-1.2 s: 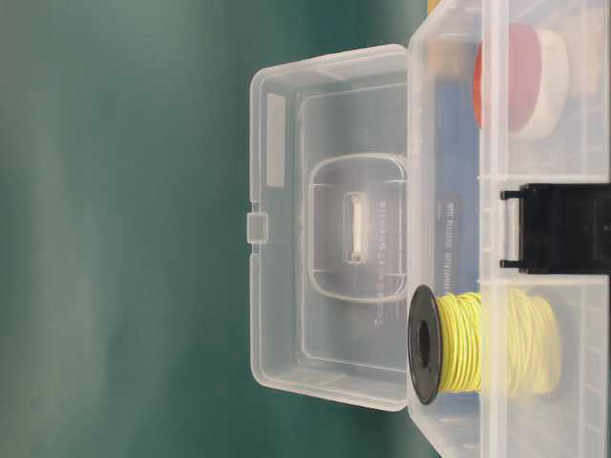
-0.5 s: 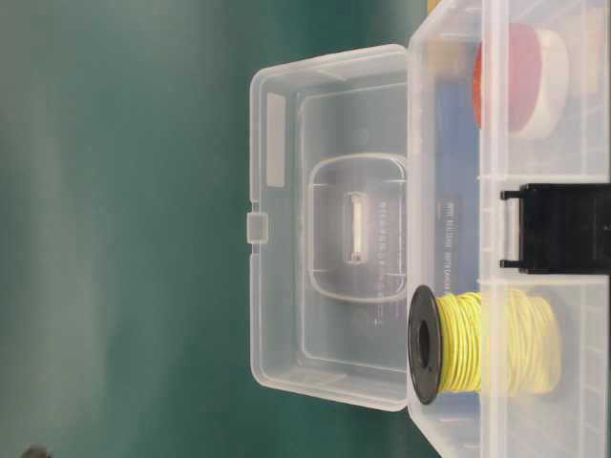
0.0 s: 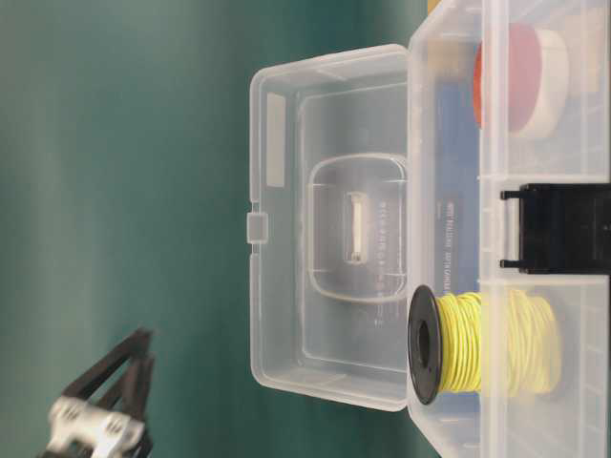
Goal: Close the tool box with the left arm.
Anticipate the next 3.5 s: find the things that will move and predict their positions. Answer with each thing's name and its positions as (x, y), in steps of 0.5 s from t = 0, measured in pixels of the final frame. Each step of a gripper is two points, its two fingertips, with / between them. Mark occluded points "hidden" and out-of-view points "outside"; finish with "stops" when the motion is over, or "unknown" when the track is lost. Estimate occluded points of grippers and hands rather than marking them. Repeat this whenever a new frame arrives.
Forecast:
translucent plastic tool box lid: (330, 227) (330, 227) (330, 227) (329, 227) (328, 227) (335, 227) (369, 228) (403, 229)
black robot gripper: (146, 331)/(150, 339) (236, 274)/(238, 280) (278, 271)/(283, 277) (282, 310)/(287, 321) (287, 350)/(291, 366) (290, 381)/(294, 402) outside outside

